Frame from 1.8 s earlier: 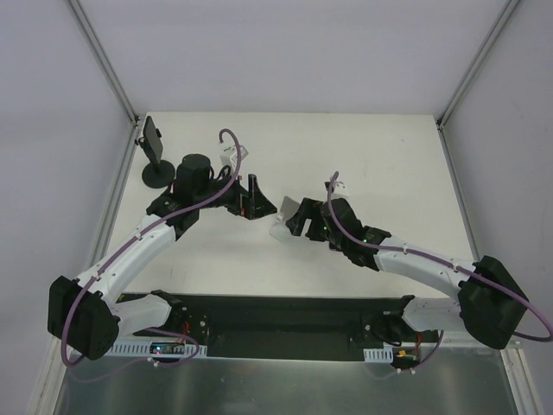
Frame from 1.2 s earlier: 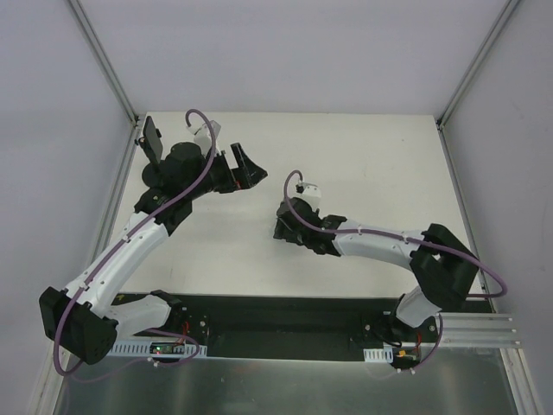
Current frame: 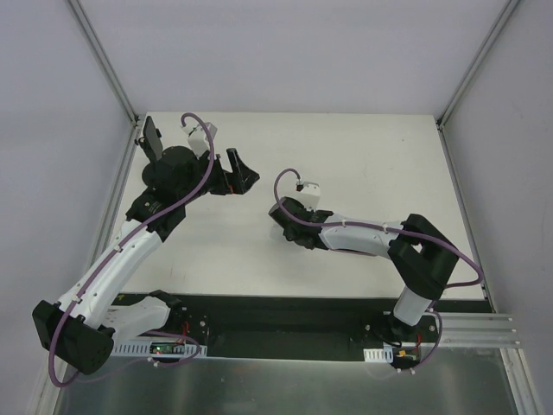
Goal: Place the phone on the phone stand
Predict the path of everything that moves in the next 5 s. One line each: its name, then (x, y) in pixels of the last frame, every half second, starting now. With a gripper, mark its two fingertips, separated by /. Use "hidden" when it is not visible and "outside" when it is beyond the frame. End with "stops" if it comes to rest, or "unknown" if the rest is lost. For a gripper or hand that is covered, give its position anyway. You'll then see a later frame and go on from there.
robot's left gripper: (232, 173)/(258, 174) (233, 174)/(259, 176) (235, 175)/(261, 178) (238, 177)/(263, 181) (238, 176)/(263, 182) (241, 179)/(266, 184) stops
robot's right gripper: (292, 226)/(296, 227) (291, 225)/(293, 225) (278, 229)/(303, 226) (304, 240)/(332, 243) (343, 252)/(366, 265) (354, 252)/(374, 274) (360, 255)/(376, 281) (352, 253)/(373, 274) (350, 251)/(371, 271) (353, 242)/(372, 265) (350, 216)/(365, 239)

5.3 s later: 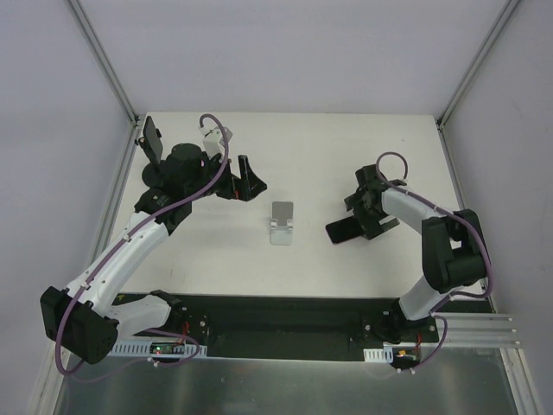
black smartphone: (348, 227) (348, 227) (347, 228) (344, 231) (330, 235) (309, 233) (308, 233) (308, 233) (308, 233) (310, 233) (314, 233)
robot's left gripper: (242, 179)/(267, 185) (242, 180)/(267, 185) (242, 180)/(267, 185) (242, 180)/(267, 185) (242, 180)/(267, 185) (241, 179)/(266, 185) (241, 179)/(266, 185) (245, 173)/(270, 176) (234, 172)/(260, 174) (227, 172)/(255, 176) (227, 172)/(255, 176)
robot's right gripper: (351, 211)/(365, 234) (351, 213)/(365, 232) (351, 216)/(364, 232) (348, 218)/(363, 233) (333, 223)/(351, 234) (334, 225)/(334, 225) (301, 224)/(329, 224) (292, 244)/(320, 237) (294, 244)/(321, 237) (302, 242)/(323, 239) (305, 242)/(326, 241)

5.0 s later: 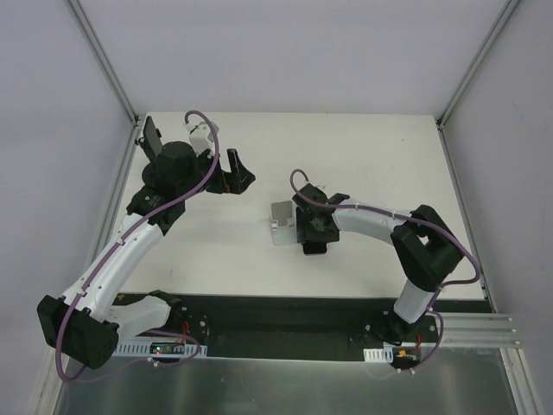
black smartphone: (314, 233) (316, 234) (318, 235) (318, 236) (323, 238) (328, 234) (311, 216) (280, 202) (276, 197) (279, 201) (282, 205)
robot's right gripper: (304, 242)/(325, 241) (304, 243)/(332, 242) (305, 236)/(331, 236) (308, 235)/(328, 235) (314, 239)/(334, 240) (318, 234)/(339, 234) (302, 216)/(324, 214) (264, 201)/(286, 195) (268, 199)/(290, 196) (270, 203)/(291, 200) (272, 207)/(294, 205)

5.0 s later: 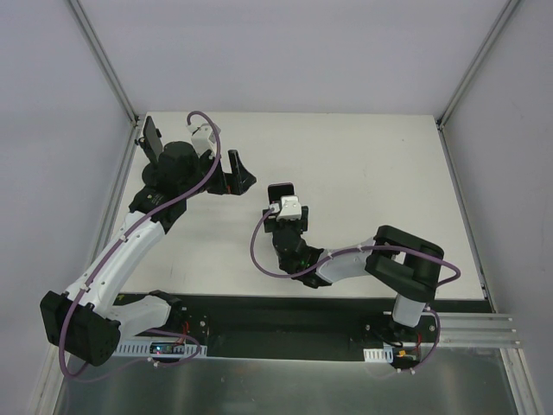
black smartphone: (282, 205) (282, 207) (283, 207) (283, 207) (283, 207) (283, 207) (283, 207) (283, 207) (279, 207) (271, 209) (221, 203)
silver phone stand: hidden hidden hidden hidden (283, 223) (283, 223) (283, 223) (283, 223) (280, 224) (274, 225) (222, 224)
robot's left gripper: (229, 175)/(255, 178) (228, 174)/(255, 177) (228, 174)/(254, 177) (229, 175)/(255, 178) (243, 182)/(266, 186) (265, 195)/(281, 212) (260, 213)/(277, 227) (271, 207)/(283, 221) (279, 207)/(283, 213) (273, 211)/(276, 214) (202, 198)/(207, 198)
robot's right gripper: (272, 207)/(294, 205) (272, 208)/(293, 207) (272, 209)/(293, 208) (267, 212)/(297, 209) (277, 203)/(310, 199) (313, 201)/(342, 191) (319, 210)/(345, 198) (325, 209)/(351, 198) stops

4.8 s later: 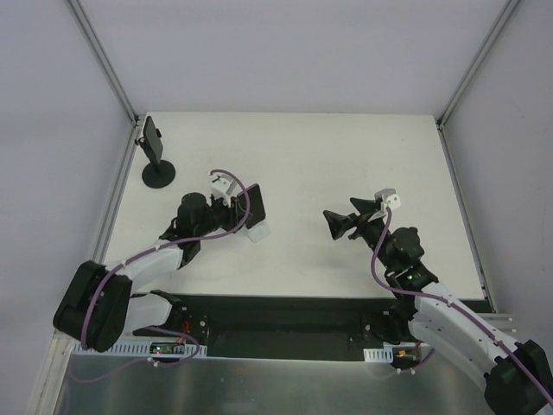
black smartphone: (251, 207) (187, 200) (182, 200) stops
silver phone stand: (255, 222) (185, 226) (180, 238) (180, 238) (180, 238) (180, 238) (180, 238) (185, 230) (201, 211) (264, 198) (290, 210)
robot's left gripper: (246, 209)/(250, 212) (168, 193)/(168, 193) (162, 199)/(174, 192) (150, 245)/(163, 223) (151, 233)/(158, 211) (162, 244)/(167, 225) (162, 233)/(167, 216) (167, 234)/(167, 233) (193, 198)/(194, 197) (275, 190)/(276, 190) (290, 198)/(291, 199)

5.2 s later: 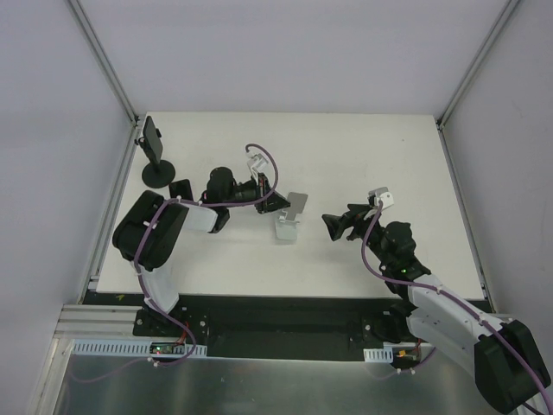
black smartphone: (182, 200) (182, 200) (182, 200) (182, 200) (182, 200) (184, 203) (198, 222) (206, 232) stops
robot's left gripper: (290, 201)/(291, 202) (277, 210)/(285, 218) (203, 197)/(229, 188) (170, 216)/(197, 206) (172, 216)/(197, 209) (178, 216)/(197, 212) (193, 244)/(216, 238) (196, 229)/(225, 224) (191, 228)/(218, 225) (196, 228)/(216, 226) (195, 230)/(215, 228)

